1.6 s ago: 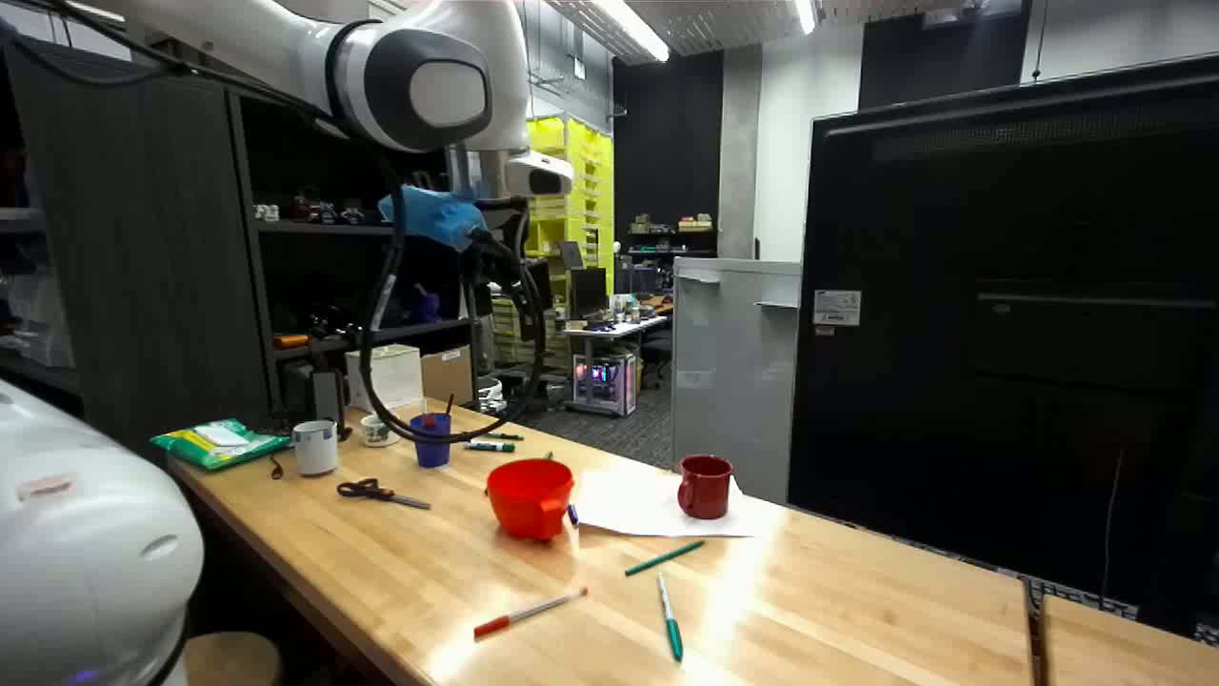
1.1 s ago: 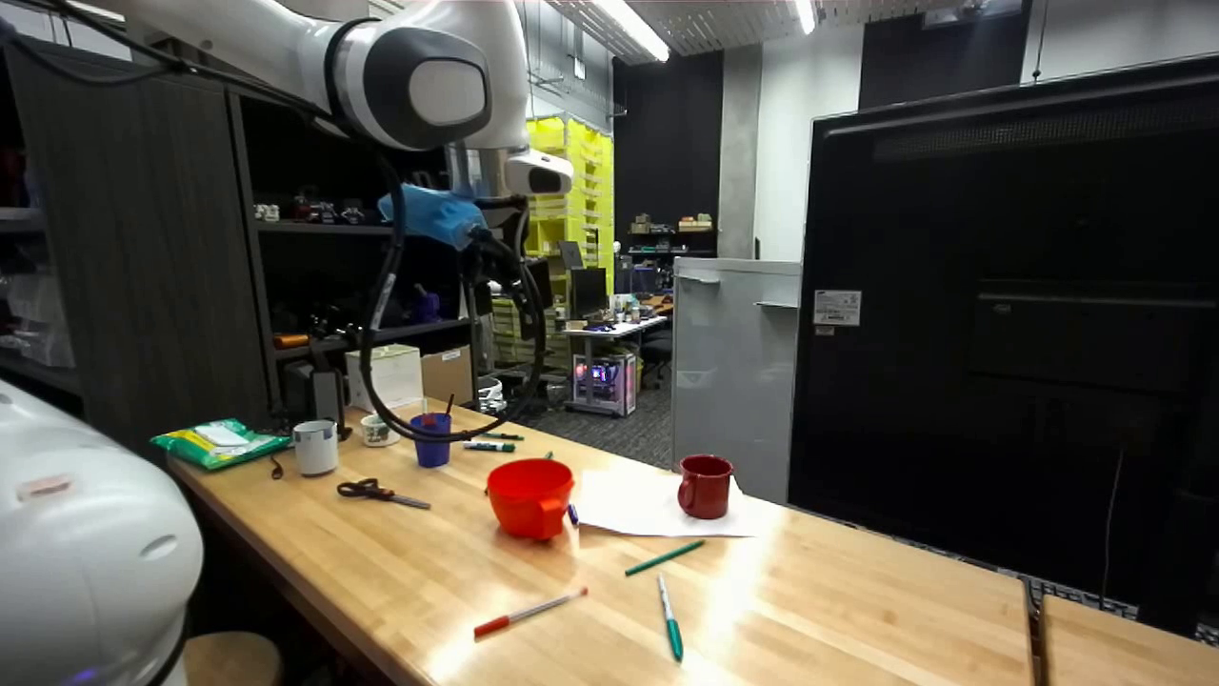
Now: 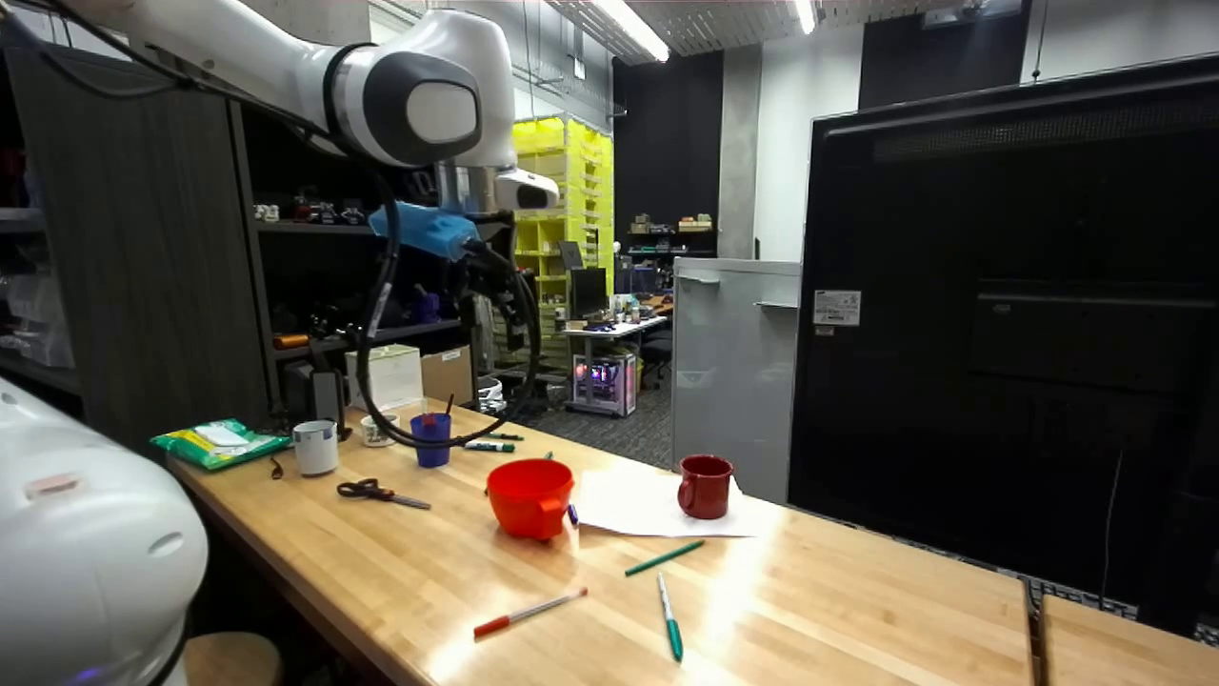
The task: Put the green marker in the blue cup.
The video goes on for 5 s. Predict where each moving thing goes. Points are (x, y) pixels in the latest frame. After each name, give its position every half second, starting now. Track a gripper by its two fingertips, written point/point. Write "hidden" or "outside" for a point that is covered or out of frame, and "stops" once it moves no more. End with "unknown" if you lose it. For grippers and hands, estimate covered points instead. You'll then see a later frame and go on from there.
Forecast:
gripper: (517, 353)/(473, 334) (489, 382)/(439, 370) (554, 411)/(501, 409) (570, 417)/(516, 414) (585, 424)/(527, 423) (649, 454)/(579, 466) (687, 464)/(616, 482) (682, 483)/(611, 497) (692, 551)/(621, 554) (712, 586)/(643, 592) (718, 603)/(654, 608)

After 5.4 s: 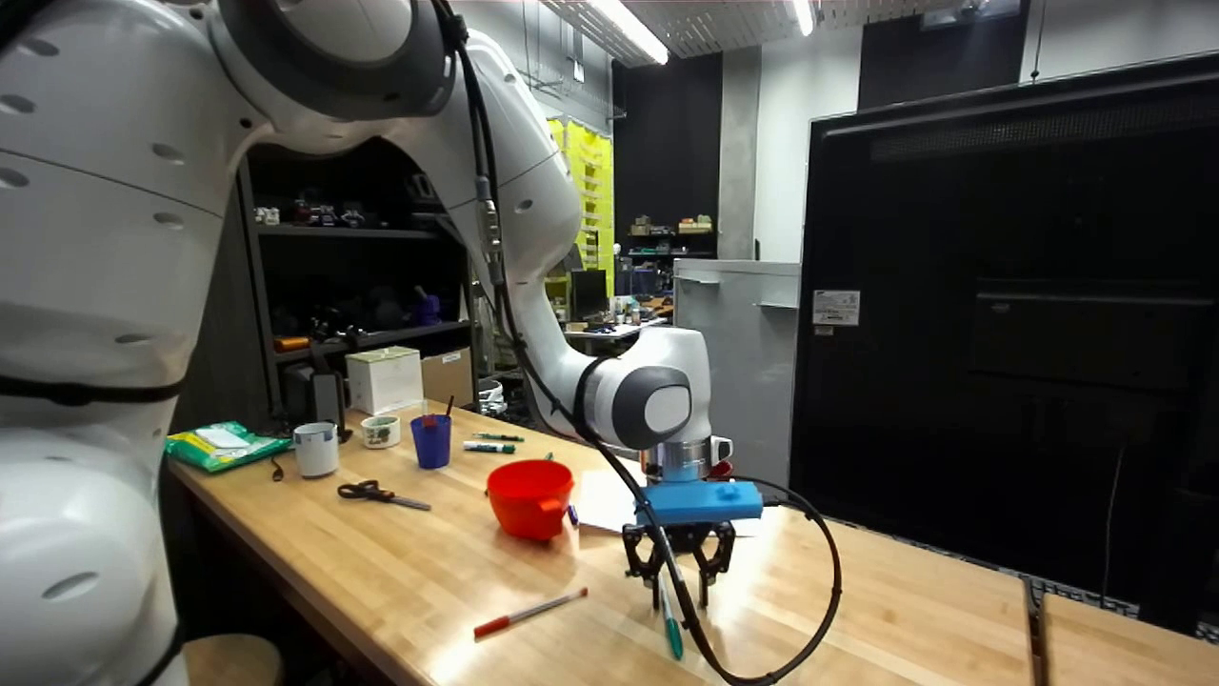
green marker pen: (670, 619) (677, 619) (685, 608) (690, 539) (661, 448) (607, 398) (590, 393) (575, 392) (560, 391) (562, 391) (555, 376)
gripper: (703, 603)/(659, 606) (677, 603)/(668, 604) (684, 597)/(676, 598) (684, 531)/(677, 534) (659, 448)/(653, 452) (608, 404)/(603, 409) (578, 396)/(575, 401) (561, 396)/(559, 401) stops

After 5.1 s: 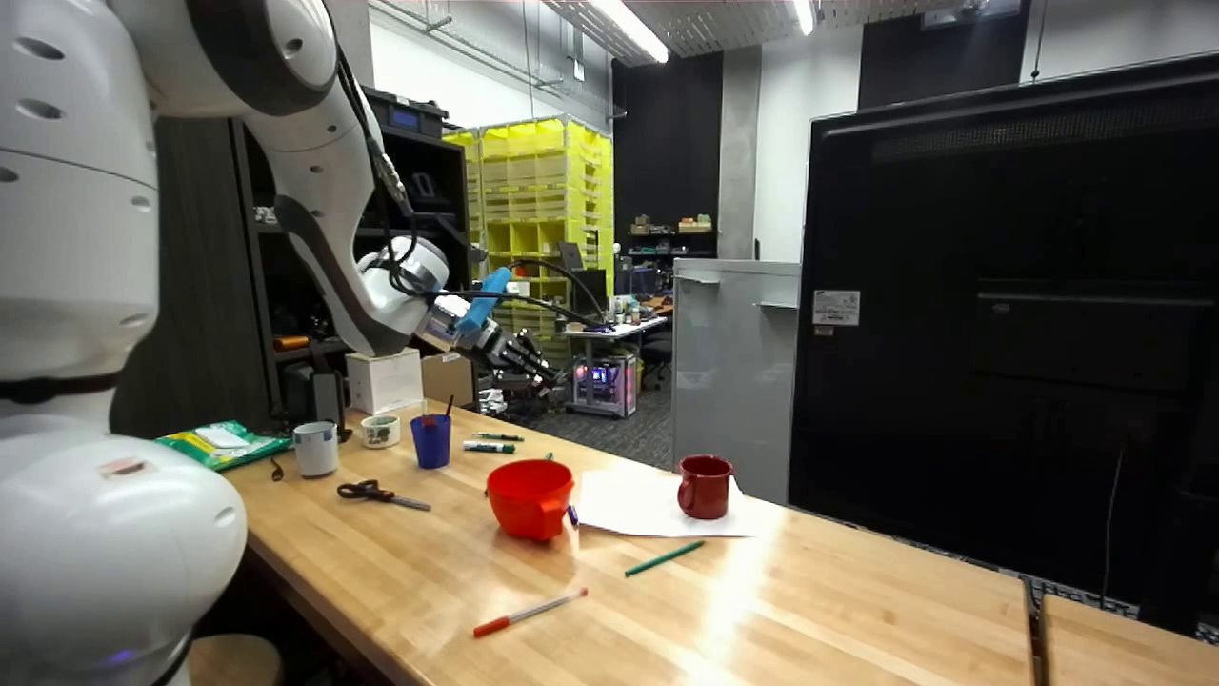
green marker pen: (554, 373) (513, 351) (469, 350) (448, 355) (450, 371) (449, 384) (446, 395) (444, 403) (447, 417) (441, 424) (440, 425)
gripper: (558, 382)/(556, 387) (513, 339)/(513, 342) (467, 358)/(467, 361) (446, 360)/(445, 362) (449, 378)/(448, 380) (448, 392)/(447, 395) (443, 402)/(442, 404) (439, 408)/(439, 410) (439, 407)/(437, 416) (437, 394)/(433, 410) (437, 374)/(436, 391)

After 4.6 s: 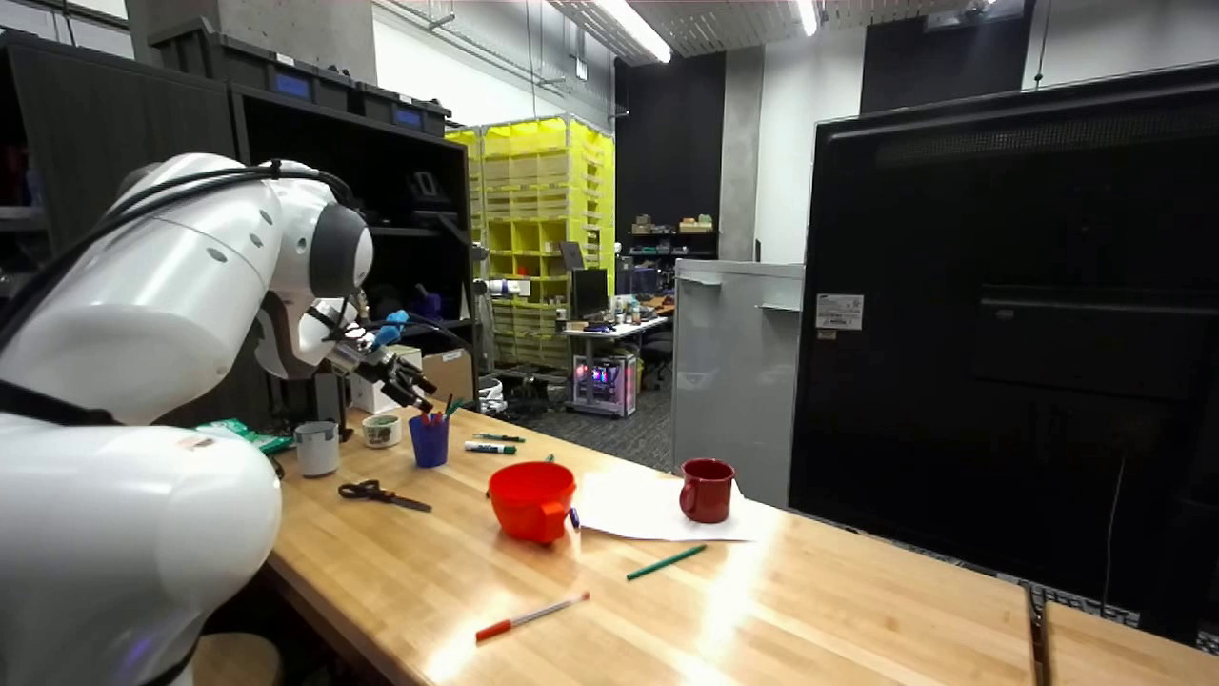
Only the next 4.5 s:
gripper: (436, 390)/(432, 407) (439, 369)/(437, 386) (449, 341)/(448, 363) (479, 342)/(470, 368) (507, 353)/(488, 380) (504, 354)/(486, 381) (518, 358)/(489, 386) (547, 366)/(511, 392) (551, 376)/(511, 394) (545, 390)/(509, 397)

